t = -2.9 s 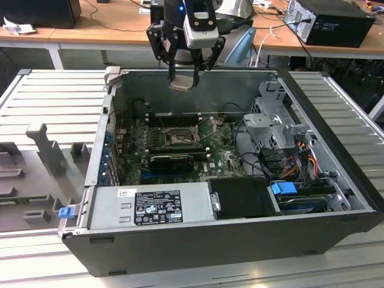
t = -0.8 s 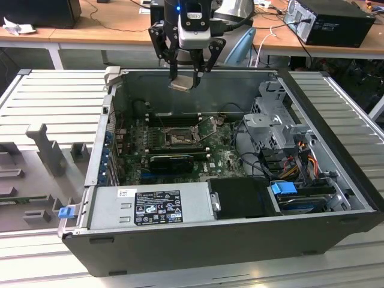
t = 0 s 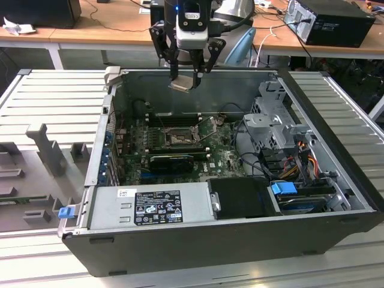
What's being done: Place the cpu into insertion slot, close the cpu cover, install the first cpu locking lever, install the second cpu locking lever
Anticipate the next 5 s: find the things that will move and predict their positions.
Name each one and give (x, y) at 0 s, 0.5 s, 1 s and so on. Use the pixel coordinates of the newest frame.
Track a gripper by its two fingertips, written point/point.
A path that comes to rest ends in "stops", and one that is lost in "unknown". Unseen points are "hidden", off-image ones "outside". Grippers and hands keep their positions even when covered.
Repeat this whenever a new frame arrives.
gripper: (194, 87)/(176, 80) (194, 87)/(176, 80) (195, 87)/(177, 80) (195, 88)/(178, 80) (195, 88)/(178, 80) (195, 89)/(179, 80) (195, 90)/(181, 80) (194, 91)/(182, 81) (194, 92)/(183, 81) stops

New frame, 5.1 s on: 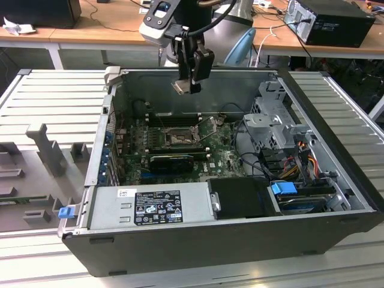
silver CPU chip: (185, 86) (185, 87) (186, 88) (187, 88) (187, 89) (187, 92) (187, 94) (187, 97) (187, 100) (186, 104) (186, 107)
gripper: (193, 93)/(185, 82) (193, 94)/(186, 82) (192, 95)/(187, 83) (192, 95)/(188, 83) (191, 97)/(189, 84) (190, 100)/(189, 88) (190, 102)/(189, 90) (190, 105)/(188, 93) (190, 108)/(188, 95) (190, 109)/(188, 97) (189, 114)/(188, 101)

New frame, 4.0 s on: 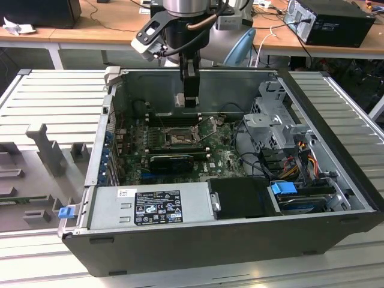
silver CPU chip: (187, 100) (186, 104) (186, 107) (185, 111) (185, 114) (184, 119) (184, 122) (184, 125) (184, 128) (184, 131) (183, 132)
gripper: (190, 108)/(188, 95) (190, 109)/(188, 97) (189, 114)/(188, 101) (188, 119)/(186, 106) (188, 123)/(186, 110) (187, 126)/(185, 114) (187, 131)/(185, 118) (186, 134)/(185, 121) (186, 137)/(185, 125) stops

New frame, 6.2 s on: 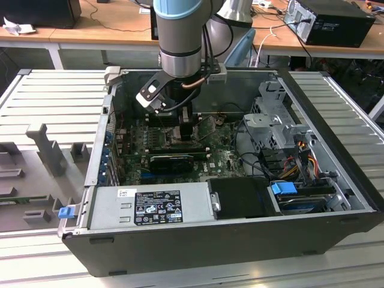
metal CPU socket cover: (206, 128) (206, 128) (205, 128) (196, 126) stops

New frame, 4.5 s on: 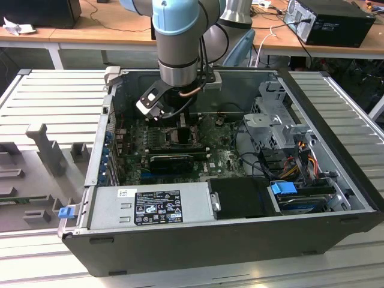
gripper: (183, 144)/(182, 130) (183, 144)/(182, 130) (183, 141)/(182, 127) (183, 139)/(182, 127) (183, 134)/(182, 130) (183, 132)/(183, 132) (183, 131)/(183, 131) (183, 130)/(183, 130) (183, 130)/(183, 130) (187, 130)/(187, 130) (187, 130)/(187, 130)

